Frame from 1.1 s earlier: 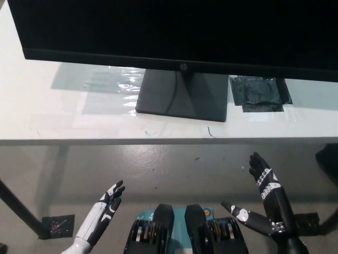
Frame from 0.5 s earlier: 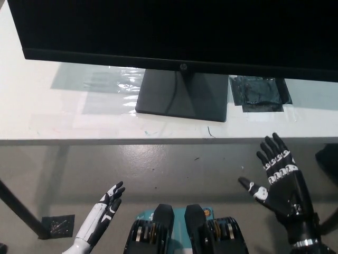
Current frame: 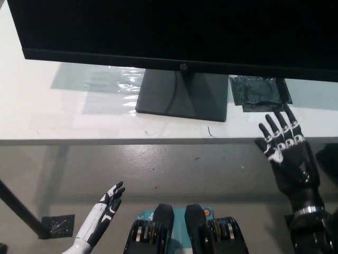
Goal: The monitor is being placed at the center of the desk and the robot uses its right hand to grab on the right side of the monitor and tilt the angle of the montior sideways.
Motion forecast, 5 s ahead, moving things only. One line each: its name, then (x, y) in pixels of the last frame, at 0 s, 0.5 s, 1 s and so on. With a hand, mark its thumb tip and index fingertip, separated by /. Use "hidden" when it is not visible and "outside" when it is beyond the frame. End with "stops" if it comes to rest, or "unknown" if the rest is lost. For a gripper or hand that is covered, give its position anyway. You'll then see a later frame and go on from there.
black HP monitor: (178, 42) (178, 42) (178, 42) (178, 42) (178, 42) (177, 41) (174, 40) (173, 38) stops
left robot hand: (119, 200)/(122, 182) (120, 200)/(123, 183) (123, 205)/(126, 186) (123, 207)/(127, 188) (123, 208)/(126, 189) stops
right robot hand: (257, 141)/(285, 105) (280, 102)/(296, 85) (284, 94)/(285, 84) (281, 83)/(277, 78) (281, 73)/(276, 72) (280, 68)/(276, 69) (275, 61)/(273, 64) (274, 47)/(273, 54) (271, 30)/(271, 44) (280, 61)/(286, 65) (295, 121)/(309, 104)

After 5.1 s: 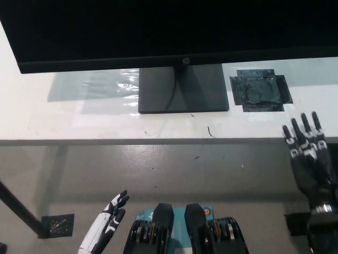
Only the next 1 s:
right robot hand: (298, 133)/(314, 112) (291, 181)/(322, 133) (260, 203)/(294, 157)

